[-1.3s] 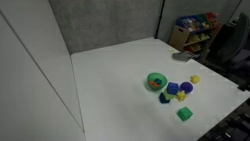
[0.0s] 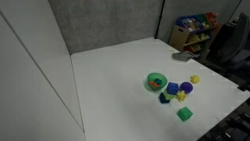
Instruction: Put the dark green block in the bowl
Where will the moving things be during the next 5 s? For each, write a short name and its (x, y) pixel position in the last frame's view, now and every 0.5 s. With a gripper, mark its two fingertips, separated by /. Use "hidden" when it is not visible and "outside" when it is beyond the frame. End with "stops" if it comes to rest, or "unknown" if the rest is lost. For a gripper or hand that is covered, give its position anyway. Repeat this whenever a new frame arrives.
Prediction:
gripper: outside outside (232, 48)/(217, 54) (219, 57)/(202, 60) (215, 59)/(199, 62) (212, 62)/(196, 65) (207, 74)/(193, 79) (207, 82)/(192, 87) (207, 83)/(193, 89) (199, 95)/(186, 101) (192, 103)/(180, 109)

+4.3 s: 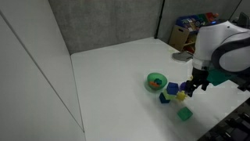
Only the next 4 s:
dark green block: (185, 114) (185, 114) (185, 114) (185, 113) (183, 110) (183, 101) (183, 93) (181, 84) (179, 75)
gripper: (204, 90)/(191, 96) (194, 100)/(182, 106) (191, 106)/(180, 112) (191, 112)/(182, 117) (188, 110)/(181, 113) (185, 100)/(179, 103) (188, 92)/(180, 95) (187, 84)/(180, 86) (184, 75)/(177, 76)

